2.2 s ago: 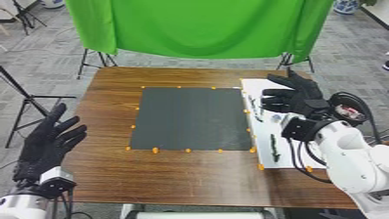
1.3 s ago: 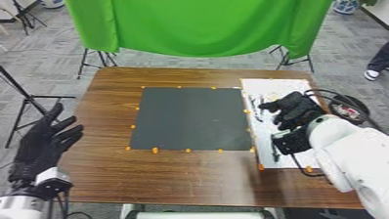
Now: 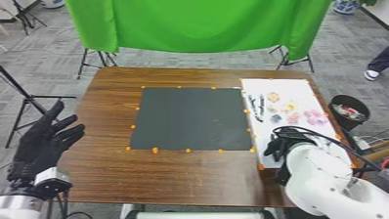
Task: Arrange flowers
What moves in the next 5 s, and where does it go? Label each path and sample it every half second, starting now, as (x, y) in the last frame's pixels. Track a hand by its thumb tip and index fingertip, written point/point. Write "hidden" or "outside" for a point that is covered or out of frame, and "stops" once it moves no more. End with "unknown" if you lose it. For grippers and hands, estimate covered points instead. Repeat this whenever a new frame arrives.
left robot hand: (61, 103)/(76, 117) (61, 102)/(76, 117) (61, 102)/(76, 116) (61, 103)/(77, 118) (60, 105)/(75, 119) (59, 105)/(74, 119) (59, 105)/(73, 119) (58, 105)/(73, 119) (57, 105)/(72, 119) (55, 106)/(70, 119) (51, 106)/(67, 120)
right robot hand: (264, 153)/(277, 155) (267, 153)/(276, 154) (270, 152)/(276, 154) (272, 152)/(276, 153) (276, 137)/(281, 139) (275, 147)/(284, 146) (274, 154)/(283, 153) (274, 159)/(280, 157) (275, 151)/(281, 151) (276, 143)/(282, 144) (247, 125)/(254, 126)

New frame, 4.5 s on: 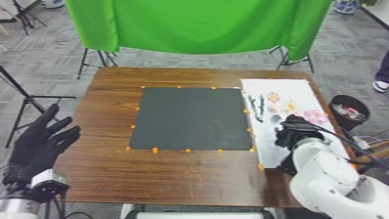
left robot hand: (55, 106)/(70, 119) (51, 106)/(67, 120) (48, 107)/(63, 121) (48, 109)/(64, 123) (50, 112)/(65, 125) (52, 113)/(67, 126) (55, 113)/(69, 126) stops
right robot hand: (276, 143)/(282, 144) (247, 125)/(254, 126) (217, 106)/(226, 109) (227, 116)/(237, 119) (247, 133)/(258, 136) (253, 139)/(263, 142) (256, 142)/(265, 145) (259, 144)/(267, 147) (262, 147)/(269, 149) (265, 150)/(271, 151) (267, 151)/(273, 152)

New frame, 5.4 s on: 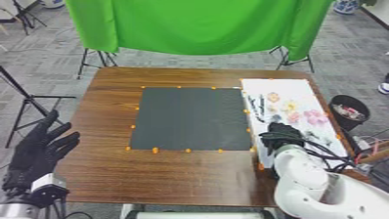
left robot hand: (55, 112)/(70, 125) (52, 112)/(67, 125) (55, 103)/(70, 116) (57, 93)/(73, 108) (58, 89)/(74, 103) (59, 88)/(74, 103) (60, 87)/(75, 102) (50, 108)/(66, 121) (45, 114)/(61, 128) (52, 111)/(68, 125) (52, 112)/(68, 125)
right robot hand: (268, 151)/(274, 151) (263, 132)/(269, 131) (218, 130)/(225, 130) (174, 128)/(180, 129) (154, 130)/(162, 132) (152, 134)/(161, 136) (150, 139)/(160, 141) (161, 110)/(184, 114) (263, 124)/(281, 128) (287, 130)/(304, 133) (299, 137)/(314, 140)

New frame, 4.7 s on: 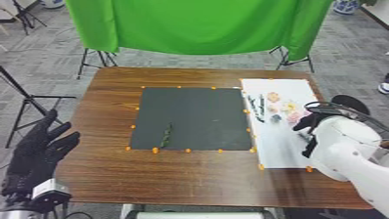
branched green sprig with thin stems: (315, 144) (315, 144) (312, 138) (309, 132) (293, 117) (245, 102) (200, 110) (188, 125) (180, 133) (178, 135) (178, 135)
left robot hand: (53, 111)/(69, 125) (52, 112)/(67, 125) (51, 112)/(67, 126) (51, 112)/(67, 126) (49, 112)/(66, 126) (49, 109)/(66, 123) (57, 102)/(71, 116) (65, 94)/(79, 108) (71, 89)/(84, 104) stops
right robot hand: (294, 128)/(309, 133) (303, 144)/(317, 145) (307, 136)/(318, 138) (310, 129)/(319, 130) (296, 115)/(303, 116) (246, 101)/(253, 103) (204, 109)/(211, 110) (191, 126)/(197, 128) (183, 134)/(190, 136) (180, 136)/(188, 137) (175, 132)/(187, 135)

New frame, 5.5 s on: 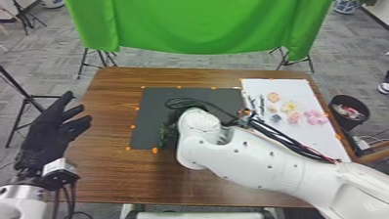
left robot hand: (70, 93)/(83, 108) (67, 107)/(81, 120) (77, 113)/(91, 125) (77, 110)/(90, 123) (77, 107)/(90, 120) (77, 107)/(90, 119) (77, 105)/(91, 118) (79, 104)/(93, 117) (80, 105)/(94, 118) (77, 108)/(91, 120) (73, 109)/(87, 122)
right robot hand: (167, 125)/(185, 132) (187, 94)/(204, 101) (215, 101)/(230, 109) (234, 101)/(248, 108) (253, 100)/(266, 107) (250, 107)/(262, 110) (247, 112)/(260, 113) (249, 114)/(259, 115) (252, 114)/(260, 115) (256, 108)/(262, 109) (250, 97)/(256, 99)

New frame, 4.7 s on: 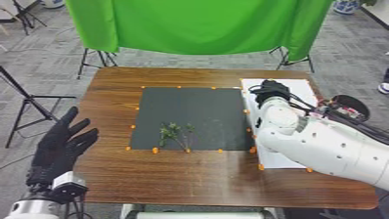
left robot hand: (75, 109)/(89, 121) (72, 109)/(85, 122) (70, 110)/(84, 123) (70, 110)/(84, 123) (70, 109)/(84, 122) (72, 109)/(85, 122) (72, 111)/(85, 123) (72, 112)/(86, 124) (66, 112)/(80, 125) (58, 112)/(73, 125) (62, 111)/(77, 124)
right robot hand: (258, 104)/(264, 105) (245, 93)/(252, 95) (219, 119)/(226, 120) (212, 134)/(219, 136) (211, 137)/(218, 139) (210, 137)/(219, 139) (210, 132)/(220, 135) (209, 127)/(222, 132) (224, 118)/(238, 123) (244, 108)/(258, 114) (260, 115)/(272, 119)

